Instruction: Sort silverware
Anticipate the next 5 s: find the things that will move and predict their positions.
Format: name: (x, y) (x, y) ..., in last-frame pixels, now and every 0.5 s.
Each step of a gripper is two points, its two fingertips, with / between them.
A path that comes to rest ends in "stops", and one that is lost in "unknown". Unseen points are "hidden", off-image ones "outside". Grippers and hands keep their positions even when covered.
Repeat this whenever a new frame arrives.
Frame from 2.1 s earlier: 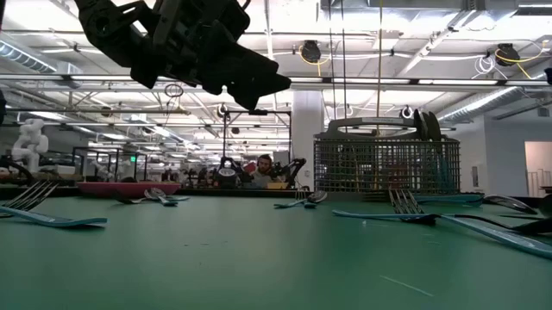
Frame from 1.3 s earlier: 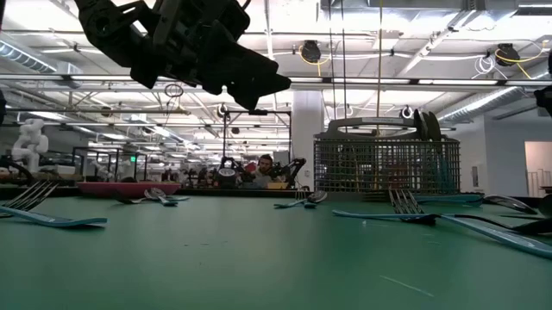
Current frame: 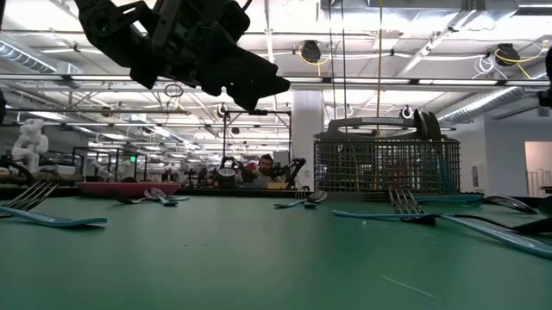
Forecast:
blue-handled knife: hidden hidden hidden (479, 83) (409, 75) (429, 80) (445, 86) (445, 100) (439, 126) (441, 143) (443, 151)
robot's left gripper: (285, 84)/(272, 72) (285, 88)/(273, 76) (283, 93)/(271, 81) (283, 92)/(271, 81) (283, 93)/(271, 82) (281, 104)/(270, 94) (280, 104)/(270, 94) (280, 107)/(271, 98) (277, 114)/(267, 105) (272, 122)/(262, 113) (277, 113)/(268, 103)
robot's right gripper: outside outside outside (422, 71)/(422, 72) (409, 71)/(409, 71) (438, 80)/(438, 80) (447, 96)/(447, 96) (443, 99)/(443, 99) (437, 118)/(438, 118) (435, 126)/(443, 124) (426, 112)/(439, 108)

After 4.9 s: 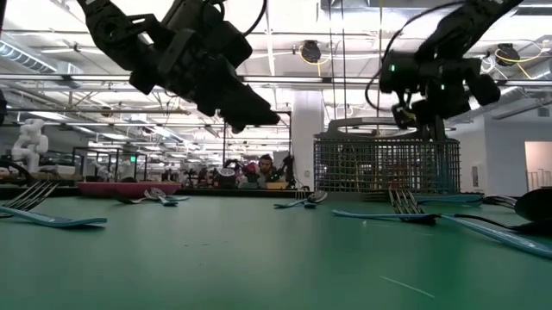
robot's left gripper: (275, 118)/(265, 108) (272, 84)/(264, 67) (212, 38)/(209, 23) (219, 47)/(217, 33) (160, 79)/(146, 57) (54, 93)/(9, 64) (185, 35)/(162, 23) (100, 110)/(61, 91) (18, 128)/outside (42, 104)/(4, 92) (51, 82)/(15, 63)
robot's right gripper: (430, 121)/(443, 117) (380, 89)/(391, 89) (333, 58)/(337, 65) (307, 62)/(308, 70) (289, 76)/(292, 88) (293, 27)/(294, 50) outside/(358, 13) (343, 80)/(346, 96) (101, 69)/(126, 88) outside/(34, 138) (1, 191)/(34, 195)

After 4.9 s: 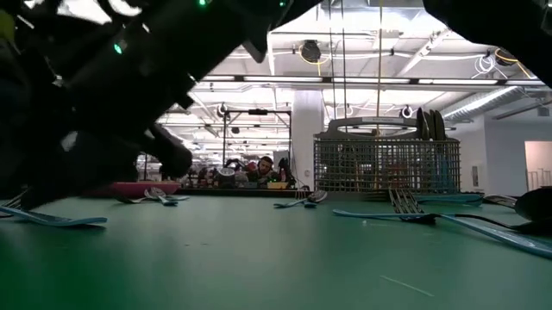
blue-handled spoon: (22, 214) (38, 215) (45, 216) (73, 136) (198, 66) (300, 20) (364, 48) (362, 75) (361, 102) (354, 104) (357, 88)
dark metal fork: (10, 208) hidden hidden (31, 209) stops
robot's left gripper: (54, 81)/(19, 63) (48, 75)/(9, 55) (49, 75)/(11, 55) (55, 60)/(19, 40) (62, 8)/outside (58, 46)/(39, 17) (63, 39)/(45, 10) (114, 65)/(114, 49) (149, 73)/(155, 64) (160, 73)/(162, 63) (155, 70)/(155, 60)
robot's right gripper: outside/(30, 191) (3, 207)/(31, 208) (33, 243)/(35, 243) (93, 136)/(93, 136) (224, 64)/(224, 64) (298, 17)/(298, 17) (378, 57)/(378, 57) (415, 104)/(415, 104) (411, 102)/(411, 102) (325, 97)/(325, 97) (361, 80)/(361, 80)

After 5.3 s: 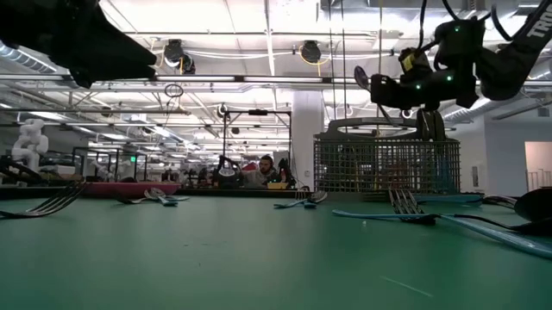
blue-handled spoon: (376, 98) (384, 120) (387, 131) (387, 144) (387, 159) stops
robot's left gripper: (155, 71)/(156, 60) (156, 71)/(156, 61) (156, 71)/(156, 61) (156, 70)/(156, 59) (156, 70)/(155, 59) (182, 72)/(179, 66) (201, 83)/(195, 78) (197, 82)/(187, 75) stops
robot's right gripper: (374, 100)/(374, 100) (383, 124)/(383, 124) (385, 131)/(386, 131) (384, 134)/(387, 134) (377, 103)/(383, 103) (341, 104)/(344, 109) (284, 92)/(289, 98) (286, 162)/(294, 167) (306, 183)/(315, 186) (299, 193)/(308, 196) (300, 203)/(309, 207)

